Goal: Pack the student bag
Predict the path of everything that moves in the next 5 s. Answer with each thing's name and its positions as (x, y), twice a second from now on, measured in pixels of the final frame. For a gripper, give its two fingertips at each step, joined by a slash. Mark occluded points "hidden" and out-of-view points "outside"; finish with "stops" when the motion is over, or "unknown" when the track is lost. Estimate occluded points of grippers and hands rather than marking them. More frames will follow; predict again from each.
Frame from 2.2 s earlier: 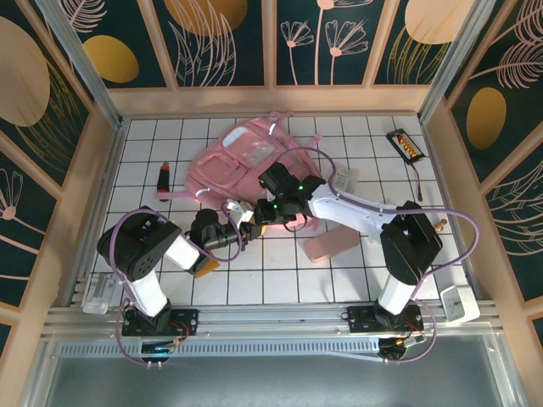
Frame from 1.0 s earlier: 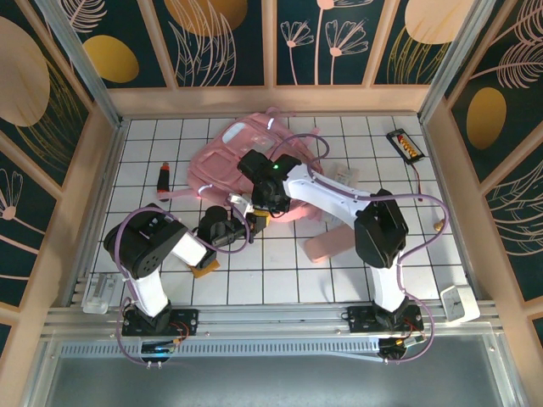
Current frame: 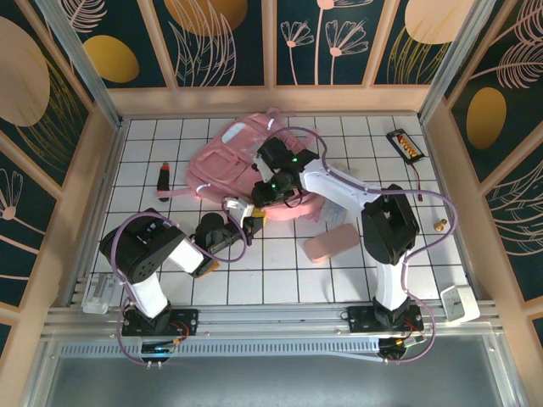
robot's left gripper: (265, 213)/(265, 214) (264, 217)/(264, 217) (264, 219)/(264, 219) (261, 221)/(261, 221) (262, 222)/(262, 222) (257, 220)/(257, 220) (261, 221)/(261, 221) (257, 223)/(257, 223) (256, 222)/(256, 222) stops
robot's right gripper: (258, 203)/(266, 200) (256, 199)/(265, 196) (243, 194)/(253, 188) (233, 195)/(245, 187) (237, 201)/(247, 193) (238, 184)/(238, 184) (223, 162)/(223, 162) (278, 149)/(290, 149) (302, 165)/(312, 168) (304, 172)/(313, 174) (300, 171)/(310, 173)

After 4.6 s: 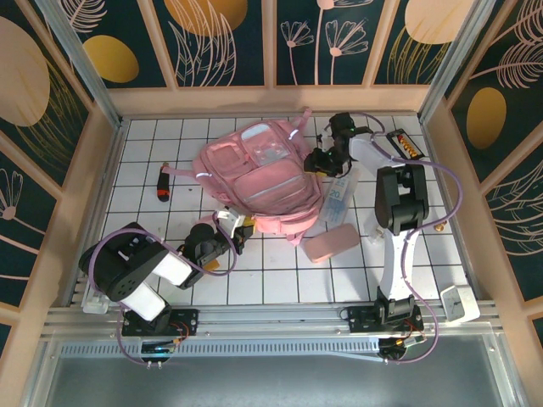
pink backpack: (259, 176) (259, 176) (258, 176) (246, 175) (231, 171) stops
black and orange highlighter: (164, 181) (164, 181) (164, 181) (163, 182) (160, 183) (153, 187) stops
robot's left gripper: (254, 220)/(254, 221) (253, 220)/(254, 220) (253, 220)/(253, 220) (239, 212)/(239, 212) (244, 217)/(244, 218) (265, 215)/(267, 217) (276, 209)/(279, 221) (247, 212)/(248, 224) (256, 220)/(254, 227) stops
robot's right gripper: (306, 172)/(316, 174) (299, 173)/(307, 176) (299, 188)/(306, 189) (283, 182)/(283, 182) (256, 163)/(256, 163) (275, 168)/(283, 173) (286, 206)/(296, 207) (273, 229)/(282, 227) (270, 228)/(277, 226) (271, 225)/(278, 223) (271, 222)/(275, 220)

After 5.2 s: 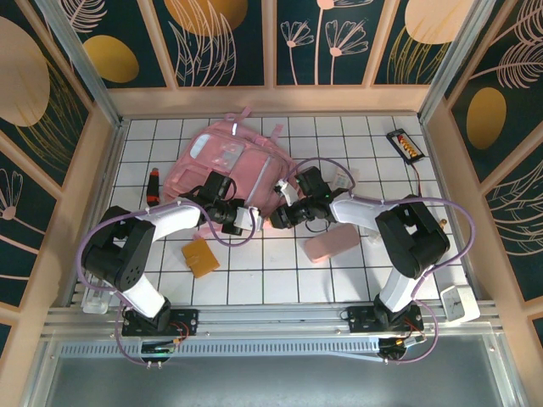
pink backpack: (230, 175) (230, 175) (230, 175) (230, 175) (230, 175) (230, 175) (231, 173) (228, 167) (225, 161) stops
robot's left gripper: (257, 224)/(257, 224) (257, 224)/(257, 224) (257, 224)/(257, 224) (257, 225)/(257, 225) (257, 225)/(257, 225) (256, 222)/(256, 222) (252, 216)/(252, 216) (239, 184)/(239, 184) (240, 188)/(240, 210) (268, 184)/(269, 201) (262, 197)/(262, 203)
robot's right gripper: (270, 222)/(273, 220) (267, 225)/(273, 222) (268, 228)/(270, 227) (269, 226)/(272, 224) (268, 224)/(271, 222) (275, 214)/(275, 214) (300, 197)/(300, 197) (308, 192)/(308, 192) (302, 165)/(311, 163) (292, 183)/(296, 173) (285, 188)/(284, 179)

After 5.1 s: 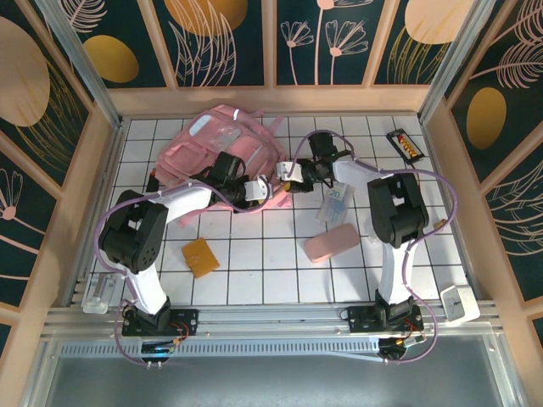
robot's left gripper: (262, 198)/(262, 202) (260, 200)/(260, 200) (249, 212)/(249, 213) (268, 159)/(275, 171) (268, 179)/(276, 191) (273, 188)/(274, 191) (274, 193)/(276, 198) (274, 196)/(274, 196) (272, 200)/(272, 200) stops
robot's right gripper: (283, 188)/(283, 180) (286, 185)/(286, 184) (299, 181)/(299, 181) (292, 147)/(300, 144) (289, 159)/(297, 157) (282, 175)/(290, 172) (285, 181)/(292, 179) (287, 189)/(294, 186) (285, 204)/(291, 196) (278, 202)/(281, 196) (280, 198)/(280, 198)

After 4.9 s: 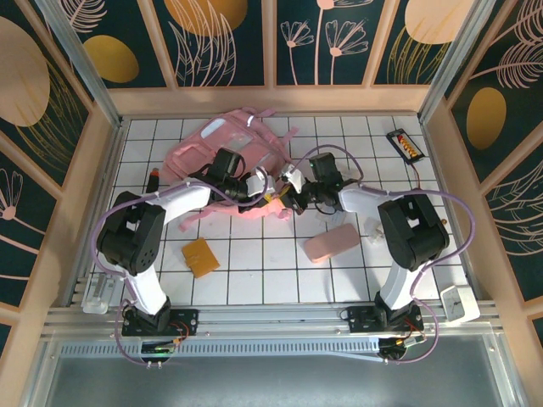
pink backpack: (228, 164) (231, 164) (231, 164) (230, 164) (230, 169) (231, 176) stops
robot's left gripper: (270, 199)/(270, 200) (272, 199)/(272, 199) (272, 201)/(272, 201) (270, 201)/(270, 201) (263, 213)/(263, 214) (257, 218)/(256, 221) (278, 193)/(280, 211) (274, 202)/(278, 216) (275, 211)/(276, 215) stops
robot's right gripper: (279, 199)/(279, 199) (282, 201)/(283, 199) (280, 200)/(281, 197) (281, 195)/(281, 195) (305, 179)/(305, 179) (301, 174)/(312, 171) (315, 169)/(336, 166) (286, 205)/(294, 204) (282, 211)/(291, 209) (282, 211)/(290, 210) (287, 212)/(287, 212)

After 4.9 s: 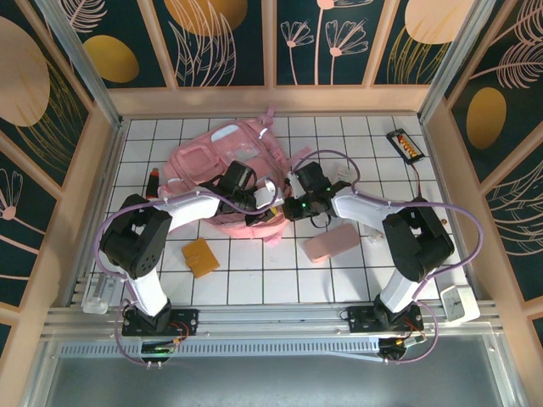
pink backpack: (231, 177) (231, 179) (233, 181) (237, 183) (240, 187) (249, 183) (263, 179) (263, 179) (264, 180) (265, 184) (266, 186)
robot's left gripper: (275, 214)/(275, 214) (271, 216)/(271, 217) (260, 212)/(260, 212) (253, 210)/(253, 210) (256, 230)/(256, 230) (262, 220)/(262, 220) (267, 183)/(272, 203) (271, 189)/(271, 211) (269, 198)/(269, 199) (264, 192)/(264, 192) (266, 193)/(266, 193)
robot's right gripper: (286, 213)/(288, 212) (290, 210)/(290, 210) (301, 202)/(301, 202) (306, 193)/(306, 193) (303, 177)/(303, 177) (313, 176)/(313, 176) (324, 160)/(332, 161) (332, 144)/(343, 144) (318, 154)/(327, 151) (307, 156)/(312, 147) (311, 174)/(313, 164)

